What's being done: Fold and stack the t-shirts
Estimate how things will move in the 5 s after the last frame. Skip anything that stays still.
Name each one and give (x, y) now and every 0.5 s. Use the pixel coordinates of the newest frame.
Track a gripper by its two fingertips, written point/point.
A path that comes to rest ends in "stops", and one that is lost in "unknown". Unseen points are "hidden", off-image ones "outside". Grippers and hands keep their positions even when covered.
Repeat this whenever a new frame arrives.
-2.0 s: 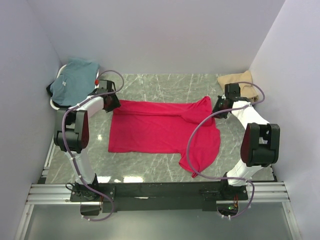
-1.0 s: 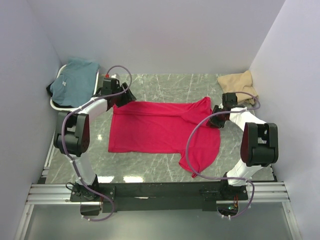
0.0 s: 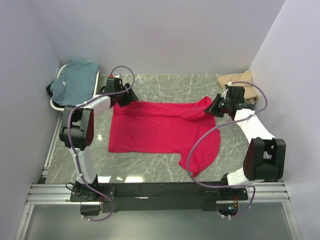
robot's left gripper: (131, 103)/(138, 99) (132, 105)/(140, 101) (132, 105)/(140, 101) (132, 106)/(140, 102) (137, 99)/(144, 95) (138, 101)/(146, 97) (139, 101)/(146, 97) (136, 100)/(143, 97) (132, 100)/(138, 96) (132, 100)/(138, 96) (129, 100)/(135, 95)
robot's right gripper: (204, 111)/(204, 111) (203, 116)/(203, 116) (202, 127)/(203, 128) (211, 116)/(217, 119) (206, 111)/(211, 113) (205, 99)/(211, 102) (208, 103)/(210, 104) (217, 105)/(217, 105) (217, 107)/(218, 108) (220, 108)/(221, 109) (222, 99)/(227, 104)

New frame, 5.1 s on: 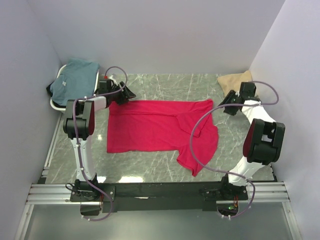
robot's left gripper: (129, 100)/(136, 95) (130, 101)/(136, 96) (130, 101)/(136, 96) (129, 101)/(136, 97) (129, 101)/(136, 97) (126, 102)/(135, 96) (119, 127)/(129, 120) (111, 138)/(121, 130) (111, 149)/(121, 140) (112, 149)/(120, 142) (115, 148)/(115, 148)
robot's right gripper: (218, 106)/(224, 111) (213, 121)/(218, 126) (211, 125)/(217, 129) (215, 128)/(215, 128) (219, 123)/(226, 129) (214, 117)/(224, 125) (200, 140)/(210, 147) (199, 152)/(208, 161) (200, 163)/(210, 171) (198, 165)/(204, 170) (201, 165)/(201, 165)

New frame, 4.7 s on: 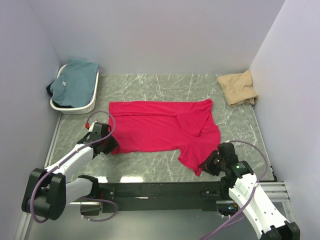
red t-shirt: (167, 130) (167, 130) (167, 129) (166, 129) (166, 129) (166, 129) (166, 129) (166, 128) (165, 126) (165, 123) (165, 120)
robot's left gripper: (114, 148)/(118, 144) (115, 148)/(115, 148) (111, 147)/(119, 140) (110, 154)/(117, 147) (108, 156)/(113, 151) (111, 152)/(113, 149) (111, 151)/(111, 151) (111, 145)/(111, 145) (110, 142)/(110, 142) (110, 129)/(110, 129) (111, 127)/(111, 127)
robot's right gripper: (199, 167)/(201, 169) (204, 158)/(204, 158) (207, 156)/(207, 156) (207, 156)/(207, 156) (207, 156)/(207, 156) (207, 156)/(207, 156) (210, 154)/(210, 154) (211, 151)/(211, 151) (210, 141)/(210, 141) (209, 130)/(209, 130) (213, 122)/(213, 122)

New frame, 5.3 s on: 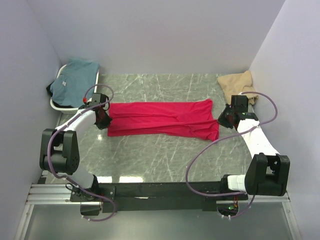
robot's left gripper: (108, 126)/(108, 126) (107, 126)/(108, 126) (108, 120)/(114, 116) (108, 116)/(121, 107) (124, 116)/(137, 109) (129, 119)/(142, 113) stops
robot's right gripper: (218, 122)/(218, 122) (216, 119)/(216, 119) (210, 108)/(215, 111) (204, 104)/(210, 108) (191, 115)/(197, 119) (187, 117)/(193, 121) (186, 118)/(192, 122) (186, 119)/(193, 122) (186, 120)/(192, 124) (187, 118)/(187, 118) (178, 107)/(179, 107)

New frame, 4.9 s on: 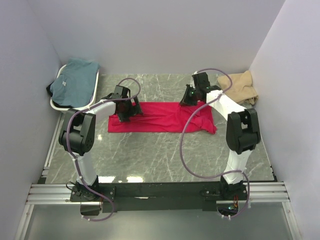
robot's left gripper: (131, 120)/(143, 114) (131, 120)/(144, 114) (131, 120)/(144, 114) (131, 120)/(144, 114) (131, 120)/(144, 114) (132, 120)/(144, 114) (132, 119)/(144, 114) (132, 119)/(145, 113) (127, 117)/(141, 112) (121, 123)/(135, 118) (122, 137)/(136, 131)
robot's right gripper: (180, 104)/(180, 104) (178, 112)/(185, 113) (196, 109)/(203, 111) (195, 111)/(201, 113) (196, 114)/(197, 114) (195, 107)/(195, 107) (192, 98)/(195, 99) (197, 100)/(203, 102) (195, 118)/(201, 121) (199, 118)/(204, 121) (205, 111)/(210, 114)

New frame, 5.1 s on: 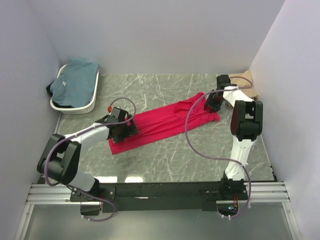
red t-shirt: (162, 123) (158, 134) (158, 134) (158, 134) (158, 134) (157, 134) (156, 133) (149, 126) (146, 123) stops
robot's left gripper: (124, 140)/(138, 134) (125, 158)/(141, 151) (144, 103)/(159, 100) (161, 96)/(172, 95) (169, 100)/(178, 99) (181, 104)/(186, 103) (177, 101)/(177, 101) (152, 88)/(152, 88) (134, 81)/(145, 77) (119, 105)/(132, 100) (112, 121)/(126, 114)
robot's right gripper: (204, 109)/(210, 112) (201, 93)/(207, 96) (208, 97)/(214, 101) (204, 118)/(210, 123) (200, 119)/(206, 124) (196, 109)/(201, 113) (195, 106)/(201, 111) (191, 108)/(199, 112) (168, 133)/(175, 136) (153, 153)/(162, 155) (145, 158)/(149, 159)

